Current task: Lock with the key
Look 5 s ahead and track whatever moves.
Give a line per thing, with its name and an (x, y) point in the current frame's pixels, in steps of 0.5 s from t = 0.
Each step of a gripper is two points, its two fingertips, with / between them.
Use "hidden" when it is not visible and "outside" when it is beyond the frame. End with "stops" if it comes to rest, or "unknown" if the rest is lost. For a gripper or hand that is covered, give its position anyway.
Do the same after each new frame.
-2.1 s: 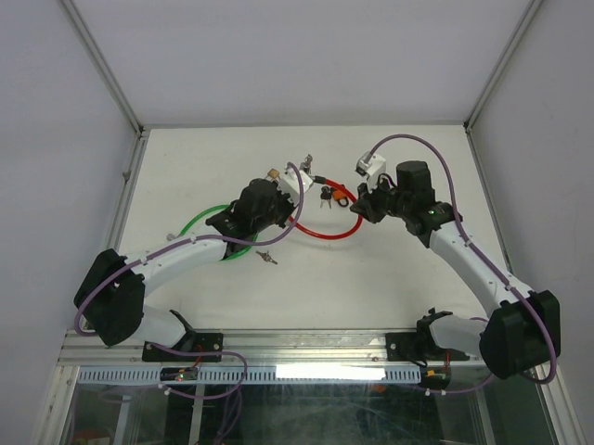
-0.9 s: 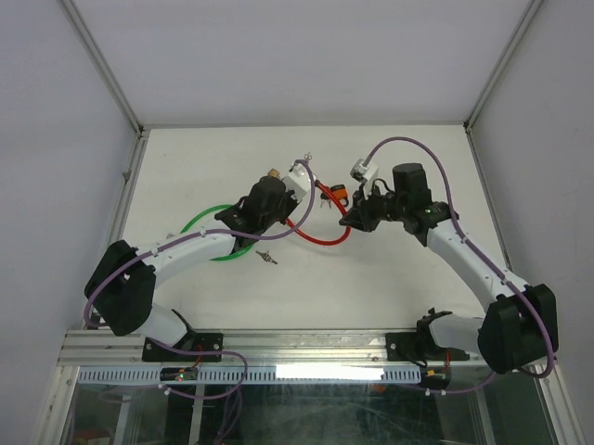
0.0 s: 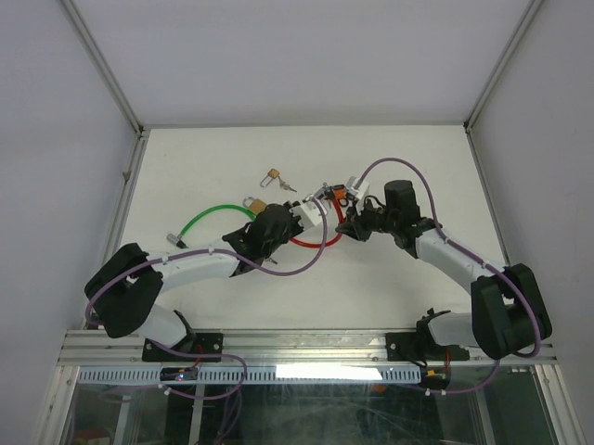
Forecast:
red cable lock: (316, 222) (318, 222) (318, 222) (316, 221) (325, 212) (322, 199) (320, 200) (317, 204) stops
silver keys on ring: (326, 188) (330, 192) (329, 192) (321, 189) (297, 176) (277, 166) (288, 159) (305, 160) (313, 157) (315, 159) (297, 148)
robot's left gripper: (294, 212)/(296, 215) (292, 213)/(294, 215) (293, 214)/(295, 217) (293, 209)/(295, 211) (291, 212)/(294, 214) (297, 212)/(299, 213) (297, 194)/(300, 196) (295, 189)/(297, 191) stops
robot's right gripper: (336, 228)/(337, 226) (331, 237)/(332, 231) (329, 231)/(330, 229) (329, 231)/(329, 228) (344, 213)/(345, 211) (350, 180)/(350, 179) (327, 207)/(328, 205) (319, 226)/(320, 224) (321, 221)/(321, 219) stops

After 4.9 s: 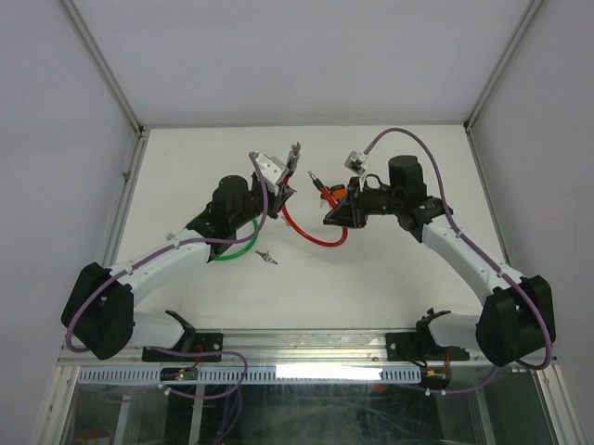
red cable lock: (315, 203) (318, 206) (321, 209) (321, 210) (321, 210) (322, 212) (321, 217) (321, 218) (320, 220) stops
silver keys on ring: (296, 147) (305, 150) (313, 157) (313, 157) (313, 157) (313, 161) (313, 168) (313, 172) (312, 175) (312, 178) (311, 182)
robot's left gripper: (291, 188)/(293, 191) (300, 193)/(302, 195) (304, 199)/(306, 201) (304, 199)/(306, 201) (304, 199)/(306, 201) (306, 202)/(307, 204) (301, 207)/(303, 210) (298, 209)/(299, 212) (294, 214)/(295, 216) (292, 216)/(294, 220) (293, 219)/(294, 222)
robot's right gripper: (324, 220)/(324, 219) (323, 223)/(323, 221) (323, 223)/(324, 221) (324, 223)/(324, 221) (325, 224)/(325, 222) (325, 224)/(325, 222) (330, 226)/(331, 224) (334, 228)/(334, 227) (334, 232)/(335, 231) stops

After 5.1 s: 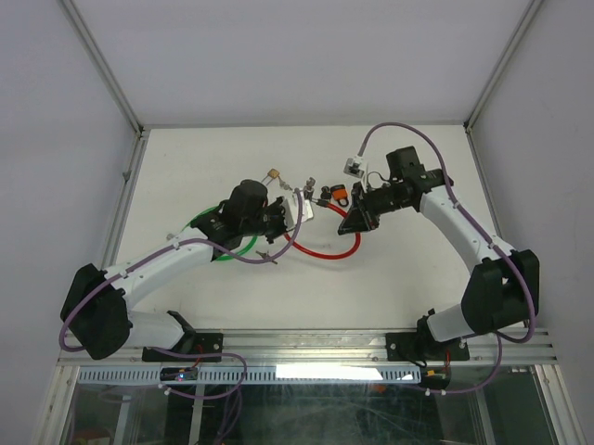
red cable lock: (322, 225) (328, 230) (332, 229) (336, 231) (339, 234) (338, 235) (334, 236) (331, 233) (334, 232) (340, 235) (341, 236)
silver keys on ring: (311, 183) (312, 191) (315, 185) (321, 188) (328, 193) (332, 196) (335, 197) (341, 199) (356, 202) (372, 208) (377, 211)
robot's left gripper: (297, 223)/(298, 227) (305, 233)/(306, 236) (310, 229)/(311, 232) (311, 231)/(312, 234) (313, 240)/(314, 243) (312, 238)/(313, 241) (310, 242)/(310, 245) (313, 234)/(313, 237) (317, 234)/(318, 237) (330, 231)/(330, 234) (330, 229)/(330, 232)
robot's right gripper: (338, 231)/(339, 230) (342, 235)/(342, 233) (344, 237)/(344, 234) (347, 237)/(347, 235) (352, 234)/(352, 232) (352, 234)/(352, 232) (345, 238)/(346, 236) (342, 228)/(343, 225) (345, 238)/(346, 230) (359, 247)/(363, 225) (388, 249)/(395, 226)

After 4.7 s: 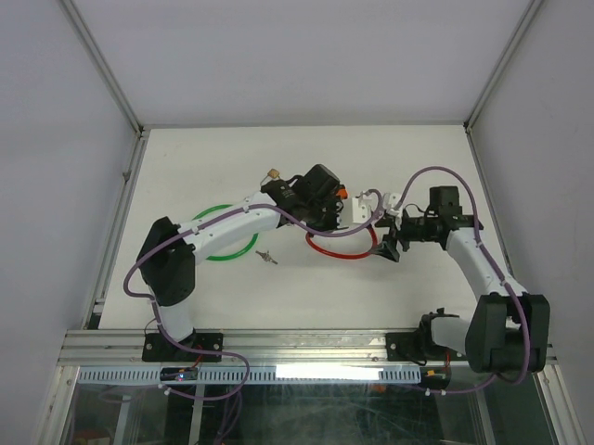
robot's right gripper: (369, 250)/(374, 226) (399, 235)/(411, 212) (376, 214)/(383, 203) (372, 212)/(376, 207) (374, 210)/(374, 210) (377, 213)/(377, 213) (381, 212)/(380, 201) (390, 209)/(391, 192) (384, 214)/(383, 199) (381, 213)/(381, 213) (384, 215)/(384, 215)

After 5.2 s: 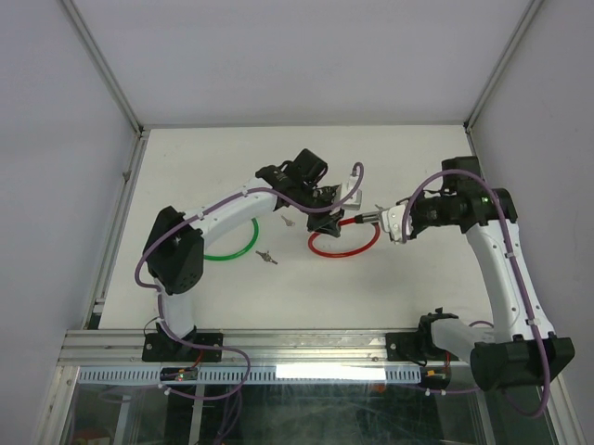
red cable lock: (344, 235) (354, 238) (349, 238) (343, 237) (360, 229) (396, 208) (403, 215) stops
silver keys on ring: (383, 212) (385, 214) (388, 214) (399, 199) (415, 202) (424, 209) (427, 212) (426, 217) (420, 224) (414, 227) (412, 227)
robot's left gripper: (339, 233)/(339, 236) (344, 241)/(343, 243) (337, 238)/(337, 241) (325, 241)/(326, 244) (347, 233)/(348, 234) (381, 211)/(383, 211) (377, 213)/(389, 215) (344, 190)/(362, 204) (294, 212)/(314, 234) (274, 228)/(292, 245) (254, 195)/(277, 212)
robot's right gripper: (387, 213)/(387, 213) (388, 213)/(388, 212) (390, 213)/(390, 213) (400, 198)/(400, 198) (418, 202)/(418, 202) (426, 208)/(426, 208) (430, 211)/(430, 211) (429, 215)/(430, 215) (414, 220)/(424, 222) (418, 199)/(448, 190) (421, 177)/(456, 162)

